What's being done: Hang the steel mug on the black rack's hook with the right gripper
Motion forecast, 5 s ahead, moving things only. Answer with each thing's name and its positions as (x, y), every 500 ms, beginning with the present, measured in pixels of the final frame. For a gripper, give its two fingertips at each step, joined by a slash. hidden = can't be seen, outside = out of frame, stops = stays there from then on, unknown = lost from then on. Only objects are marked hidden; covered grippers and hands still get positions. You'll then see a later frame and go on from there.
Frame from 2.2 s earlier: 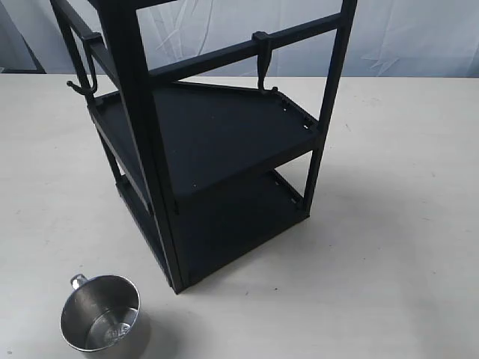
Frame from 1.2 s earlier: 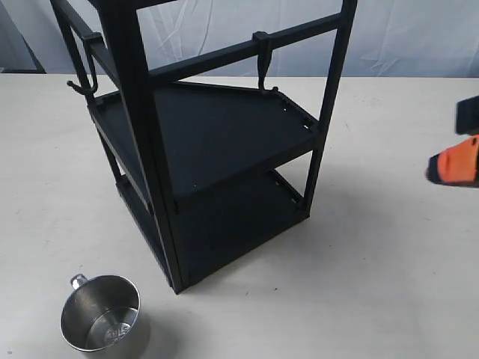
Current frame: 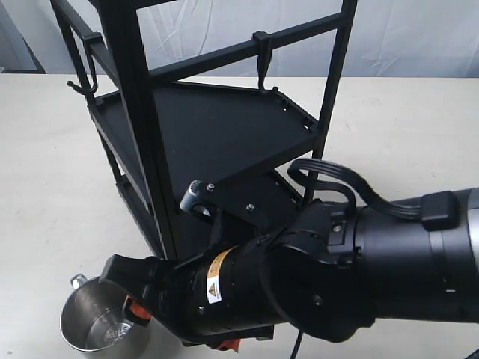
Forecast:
steel mug: (104, 317) (104, 317) (104, 317) (82, 319) (107, 322) (203, 300) (312, 227) (339, 165) (339, 114) (335, 118) (331, 122)
robot's right gripper: (121, 308)/(175, 325) (108, 306)/(158, 325) (88, 324)/(136, 339) (115, 342)/(119, 343) (136, 329)/(140, 329) (238, 327)/(242, 328) (358, 227)/(361, 229) (398, 157)/(401, 159) (375, 124)/(378, 126) (366, 134)/(369, 136) (361, 128)/(364, 130)

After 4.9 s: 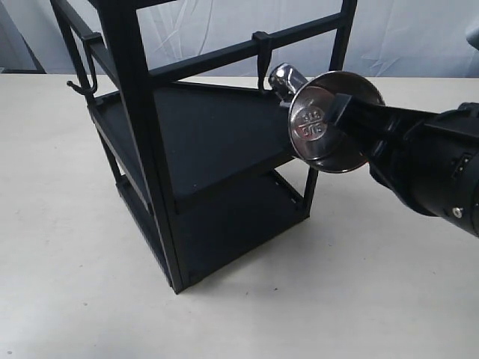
steel mug: (332, 121) (327, 127) (322, 132) (317, 136) (314, 137) (310, 138) (304, 141) (298, 145) (285, 158) (270, 163) (267, 164)
robot's right gripper: (365, 132)/(368, 133) (355, 136)/(358, 137) (349, 145)/(352, 146) (342, 157)/(345, 158) (341, 158)/(345, 159) (339, 159)/(343, 160) (328, 164)/(331, 165) (326, 167)/(330, 168) (291, 187)/(328, 196) (292, 190)/(330, 201) (279, 192)/(317, 203)

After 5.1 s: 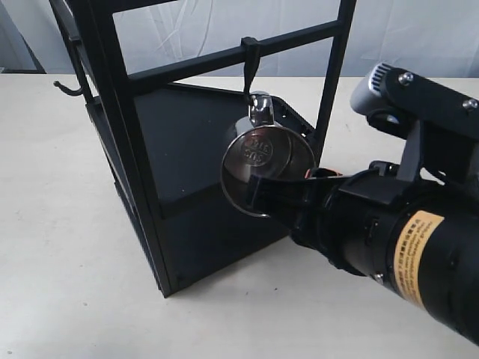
robot's right gripper: (283, 190)/(321, 201) (359, 160)/(359, 160) (408, 138)/(408, 138) outside outside outside outside outside stops

